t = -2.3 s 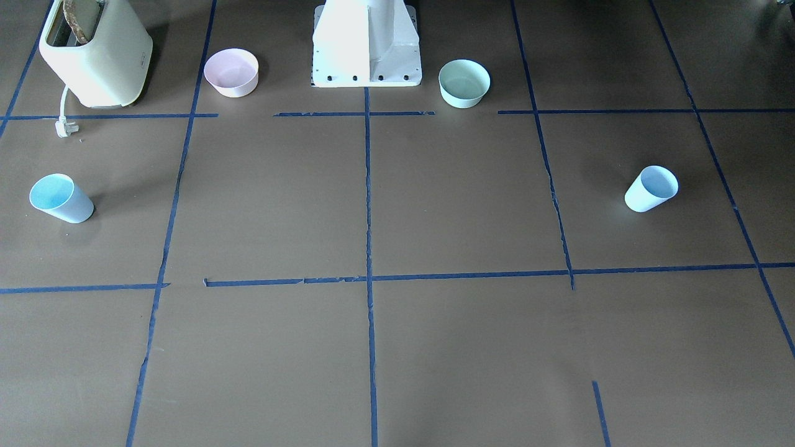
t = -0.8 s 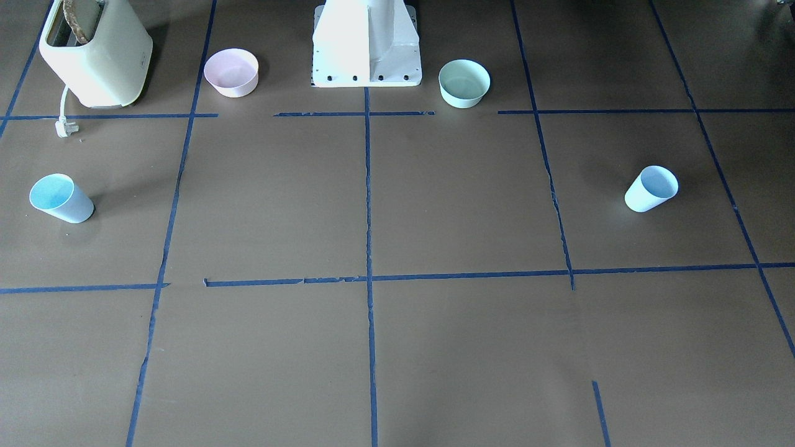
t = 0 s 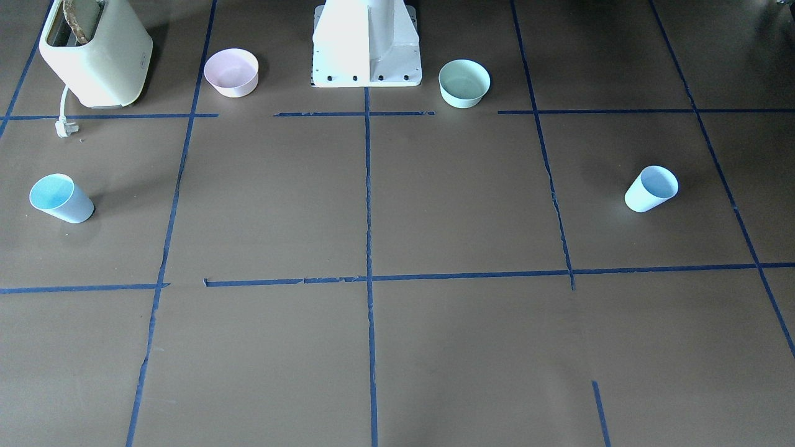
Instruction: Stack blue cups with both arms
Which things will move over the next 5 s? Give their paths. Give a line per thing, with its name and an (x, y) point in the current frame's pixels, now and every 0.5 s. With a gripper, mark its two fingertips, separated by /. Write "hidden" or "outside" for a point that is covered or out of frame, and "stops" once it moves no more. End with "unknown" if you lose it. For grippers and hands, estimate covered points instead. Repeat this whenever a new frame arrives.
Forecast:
light blue cup: (651, 189) (651, 189) (651, 189) (651, 189) (651, 189) (648, 186) (644, 183) (563, 178) (477, 174) (401, 171) (387, 180)
robot's left gripper: outside (769, 162)/(726, 160) (725, 181)/(686, 181) (703, 189)/(666, 190) (692, 189)/(657, 188) (676, 190)/(661, 190) (657, 181)/(656, 181) (614, 165)/(612, 165) (481, 160)/(479, 160) (405, 174)/(404, 175) (386, 186)/(385, 187)

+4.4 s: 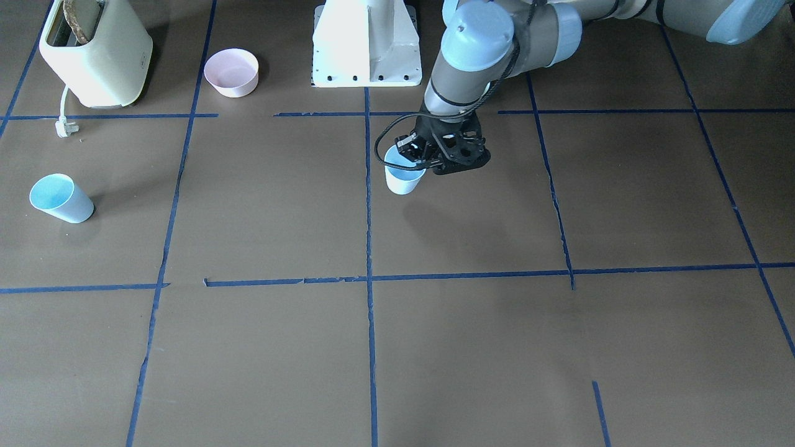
light blue cup: (404, 170) (389, 179) (375, 187) (368, 191) stops
light blue cup: (61, 199) (61, 199) (61, 199) (61, 199) (61, 199) (61, 199) (61, 199) (61, 199) (62, 198) (65, 195) (94, 189)
robot's left gripper: (412, 170)/(411, 170) (387, 186)/(386, 186) (393, 184)/(376, 187) (403, 171)/(361, 176) (446, 143)/(403, 148) (516, 110)/(468, 112) (562, 92)/(513, 94) (567, 88)/(517, 89) (571, 85)/(521, 86) (571, 84)/(521, 85) (586, 87)/(536, 88)
robot's right gripper: outside outside outside outside outside outside (41, 193)/(0, 194) (60, 197)/(20, 197) (66, 202)/(30, 202) (56, 205)/(51, 205) (66, 194)/(64, 194)

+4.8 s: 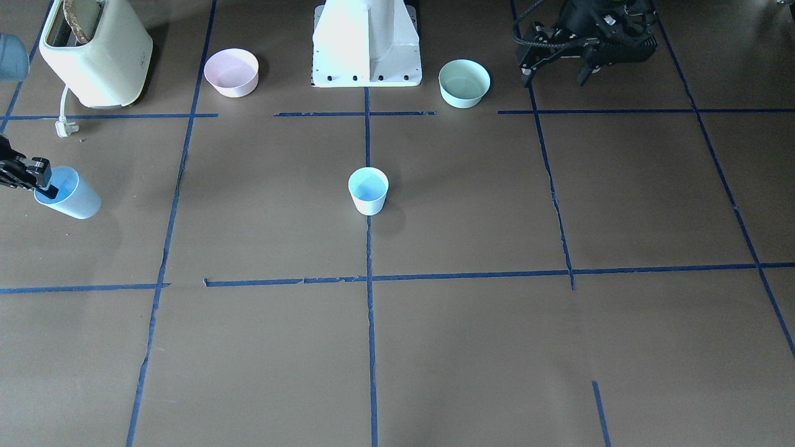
light blue cup: (67, 192) (147, 181) (246, 166) (354, 151) (376, 158) (373, 163) (370, 167) (368, 177) (368, 186) stops
robot's left gripper: (575, 84)/(525, 85) (634, 99)/(582, 98) (725, 123)/(669, 121) (770, 135)/(712, 131) (775, 136)/(717, 132) (775, 136)/(717, 132) (775, 136)/(717, 132) (775, 135)/(717, 132) (775, 135)/(717, 132) (776, 136)/(718, 132) (787, 135)/(729, 131)
robot's right gripper: (58, 199)/(57, 199) (107, 187)/(106, 187) (254, 168)/(252, 168) (347, 154)/(345, 154) (366, 167)/(364, 167) (362, 169)/(360, 169) (355, 169)/(353, 169) (363, 169)/(340, 167) (363, 162)/(317, 159) (286, 166)/(236, 165) (162, 177)/(106, 180)

